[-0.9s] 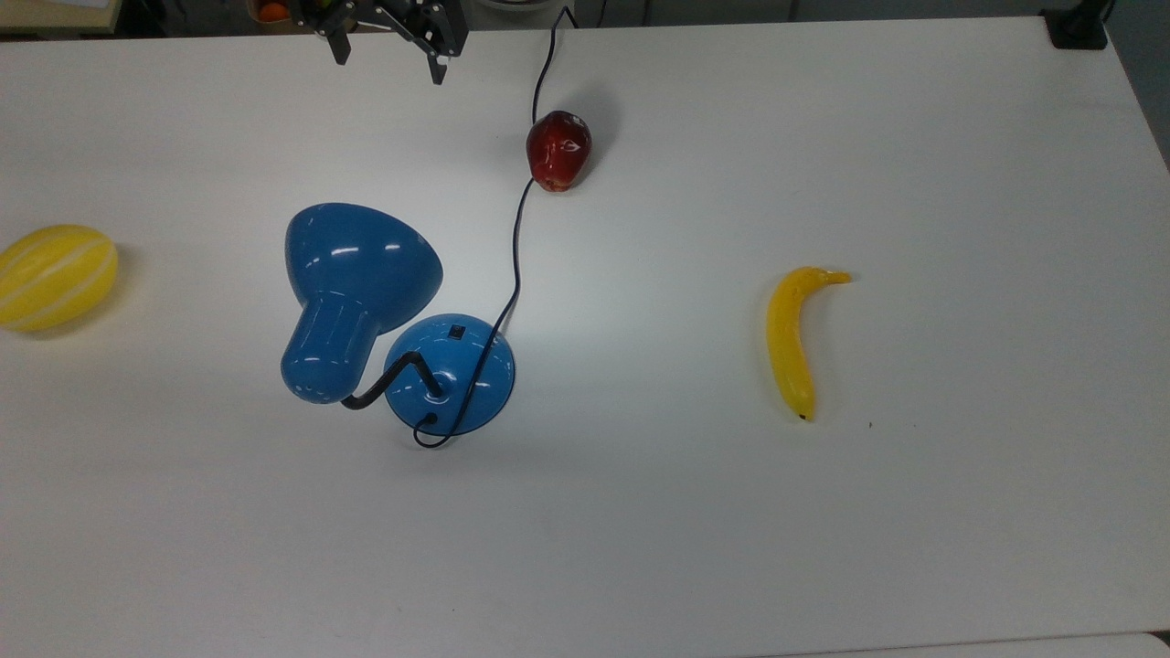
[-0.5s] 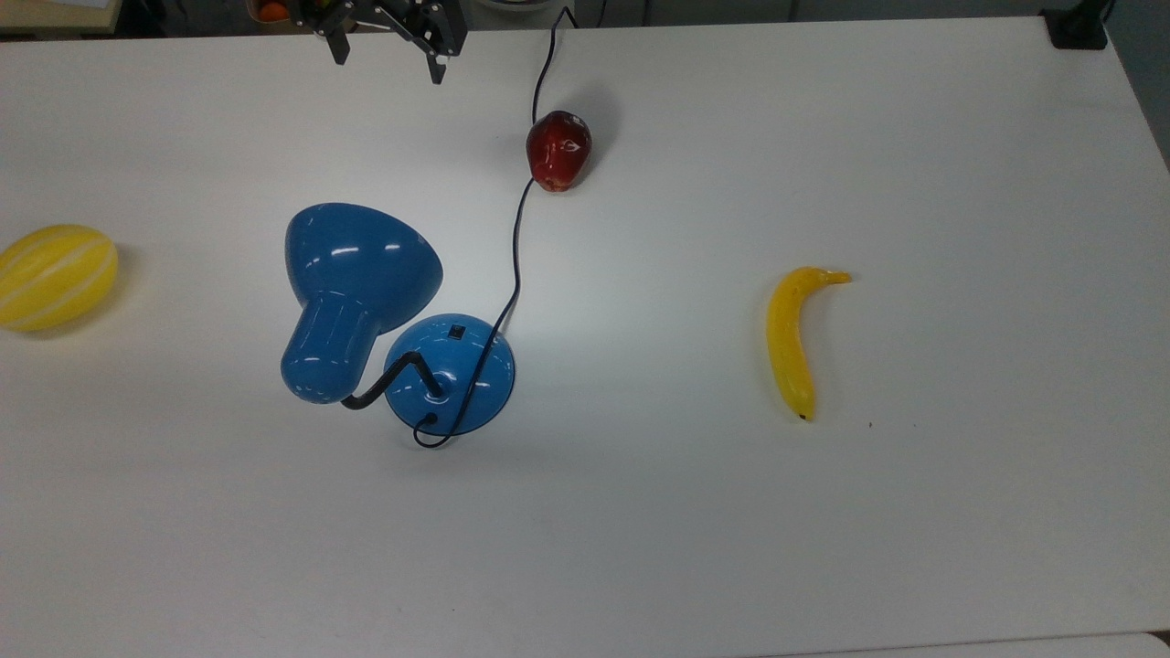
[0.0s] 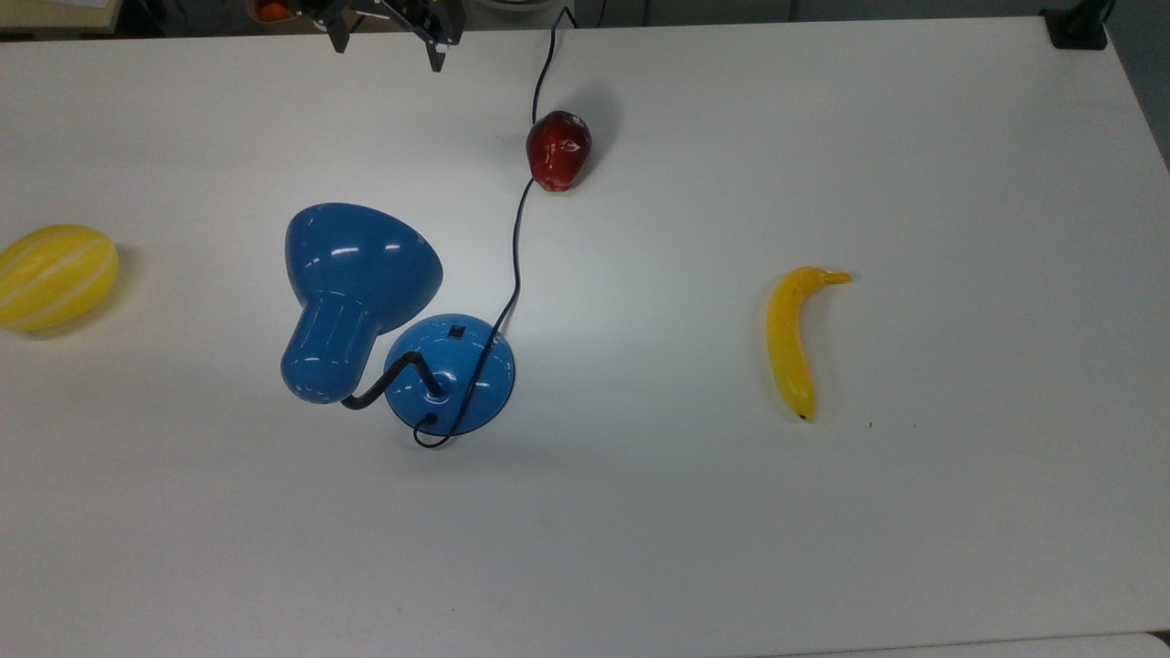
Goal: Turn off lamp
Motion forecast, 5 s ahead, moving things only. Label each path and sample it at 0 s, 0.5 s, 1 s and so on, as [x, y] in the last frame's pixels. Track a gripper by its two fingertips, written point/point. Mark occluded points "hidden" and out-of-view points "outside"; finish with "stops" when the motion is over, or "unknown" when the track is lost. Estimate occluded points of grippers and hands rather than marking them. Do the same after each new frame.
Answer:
black robot gripper: [340, 51]/[437, 69] [367, 60]/[426, 69] [388, 74]/[411, 76] [391, 125]/[399, 126] [396, 193]/[403, 194] [414, 266]/[421, 266] [435, 319]/[442, 319] [440, 330]/[447, 330] [449, 335]/[456, 335] stops

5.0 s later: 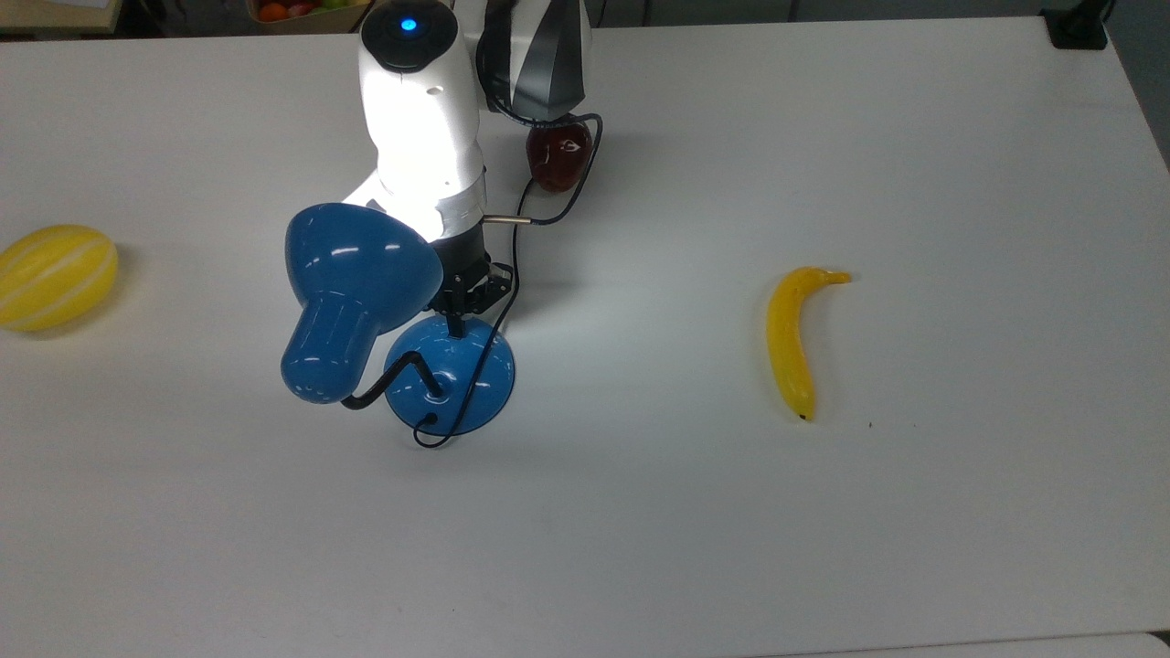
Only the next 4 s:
black robot gripper: [452, 334]/[459, 334] [453, 334]/[460, 334] [453, 334]/[461, 334] [453, 334]/[461, 334] [453, 335]/[461, 335] [453, 335]/[461, 335] [453, 330]/[460, 330] [449, 305]/[457, 305] [433, 172]/[442, 174]

